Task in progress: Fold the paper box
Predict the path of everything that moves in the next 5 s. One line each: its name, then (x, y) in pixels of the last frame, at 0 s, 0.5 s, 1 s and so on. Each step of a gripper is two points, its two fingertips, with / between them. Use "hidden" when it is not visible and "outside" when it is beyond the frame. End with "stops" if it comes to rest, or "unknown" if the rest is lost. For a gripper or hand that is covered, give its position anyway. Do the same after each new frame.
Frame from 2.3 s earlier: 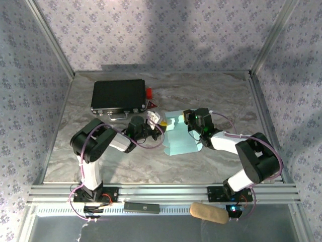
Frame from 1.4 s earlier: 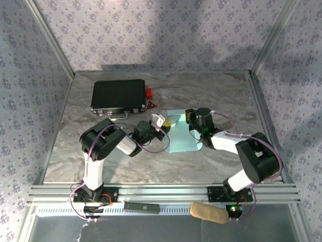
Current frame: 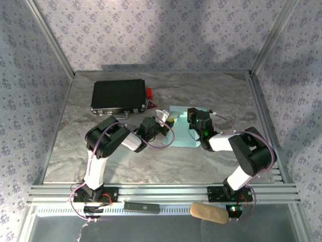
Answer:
mint green paper box: (186, 126) (184, 128) (182, 131) (180, 133) (179, 133) (179, 133) (179, 133) (178, 132) (179, 131) (174, 130) (171, 132)
robot's left gripper: (170, 117)/(173, 119) (170, 114)/(174, 116) (174, 116)/(174, 116) (170, 134)/(172, 136) (154, 124)/(161, 127) (154, 122)/(167, 129) (161, 119)/(168, 124) (164, 117)/(167, 119) (165, 117)/(166, 117) (156, 114)/(157, 114) (147, 118)/(148, 118)
robot's right gripper: (188, 110)/(188, 110) (188, 110)/(188, 110) (185, 111)/(185, 111) (182, 116)/(182, 117) (182, 116)/(182, 116) (181, 116)/(181, 116) (181, 116)/(181, 116) (182, 115)/(182, 115) (183, 113)/(184, 115) (191, 107)/(196, 114) (180, 102)/(187, 110)

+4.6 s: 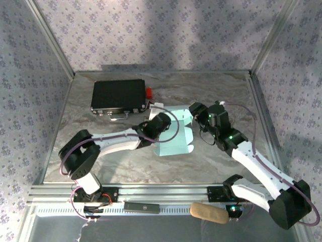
mint green paper box: (174, 130) (171, 133) (168, 135) (168, 136) (168, 137) (166, 134) (162, 130) (159, 126) (159, 123) (159, 120) (159, 117)
robot's left gripper: (156, 115)/(157, 115) (147, 118)/(148, 118) (148, 119)/(149, 119) (148, 120)/(149, 120) (149, 120)/(149, 121) (148, 120)/(149, 120) (145, 110)/(146, 110) (149, 107)/(149, 107) (150, 106)/(150, 107) (151, 102)/(151, 102) (148, 101)/(148, 101)
robot's right gripper: (191, 107)/(195, 115) (180, 102)/(188, 110) (174, 100)/(182, 107) (176, 108)/(184, 115) (176, 111)/(178, 114) (180, 110)/(186, 119) (203, 112)/(207, 115) (187, 113)/(190, 113) (179, 113)/(182, 112) (178, 108)/(182, 107) (176, 105)/(178, 105)

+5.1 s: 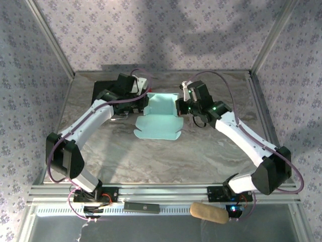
mint green paper box: (160, 116) (164, 116) (165, 116) (166, 116) (168, 116) (170, 117) (171, 117) (170, 118) (169, 118) (170, 121) (172, 126)
robot's left gripper: (147, 101)/(148, 101) (149, 101)/(149, 101) (149, 101)/(149, 101) (149, 102)/(150, 102) (150, 102)/(151, 102) (152, 102)/(153, 102) (153, 102)/(154, 102) (153, 103)/(154, 103) (153, 102)/(154, 102) (154, 103)/(154, 103) (158, 113)/(159, 113)
robot's right gripper: (177, 103)/(177, 103) (179, 103)/(181, 103) (179, 102)/(182, 102) (180, 100)/(182, 100) (182, 100)/(182, 100) (183, 99)/(186, 98) (185, 97)/(186, 97) (184, 98)/(187, 97) (181, 98)/(190, 97) (185, 99)/(187, 99) (186, 111)/(189, 111)

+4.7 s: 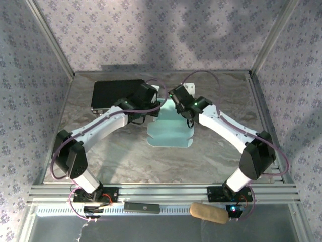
mint green paper box: (171, 123) (172, 128) (173, 131) (172, 131) (172, 131) (171, 130) stops
robot's left gripper: (156, 107)/(157, 107) (158, 114)/(159, 115) (158, 116)/(159, 116) (158, 117)/(158, 117) (159, 117)/(159, 117) (159, 118)/(159, 118) (158, 117)/(159, 117) (156, 121)/(158, 121) (156, 121)/(157, 121) (152, 123)/(157, 124) (152, 122)/(156, 123)
robot's right gripper: (185, 104)/(189, 104) (185, 114)/(190, 115) (187, 119)/(189, 119) (185, 122)/(191, 122) (186, 123)/(187, 123) (186, 123)/(187, 123) (185, 122)/(186, 122) (185, 123)/(186, 123) stops

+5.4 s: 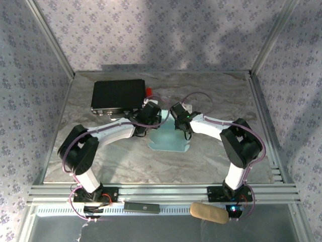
robot's left gripper: (147, 117)/(157, 119) (152, 114)/(160, 116) (154, 115)/(158, 116) (157, 113)/(158, 113) (150, 111)/(159, 113) (153, 111)/(159, 113) (156, 111)/(160, 112) (158, 113)/(159, 113) (156, 112)/(157, 112) (153, 110)/(162, 111) (150, 119)/(158, 118)

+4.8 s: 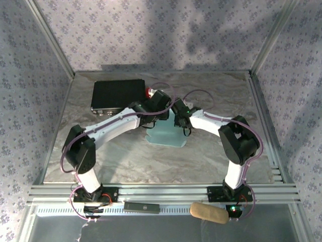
mint green paper box: (168, 127) (168, 126) (168, 125) (165, 123) (160, 120) (157, 119) (161, 130) (160, 131) (164, 129) stops
robot's left gripper: (155, 111)/(165, 112) (147, 133)/(155, 129) (155, 145)/(161, 139) (163, 139)/(163, 139) (156, 133)/(156, 133) (149, 116)/(149, 116) (152, 120)/(152, 120) (153, 118)/(153, 118) (163, 108)/(165, 118) (131, 112)/(142, 119) (135, 124)/(143, 127)
robot's right gripper: (183, 122)/(184, 122) (184, 122)/(184, 122) (184, 123)/(185, 123) (184, 123)/(185, 123) (176, 117)/(189, 122) (184, 103)/(196, 109) (189, 110)/(200, 112) (189, 117)/(199, 118) (190, 118)/(200, 119) (186, 117)/(197, 116) (181, 122)/(190, 117)

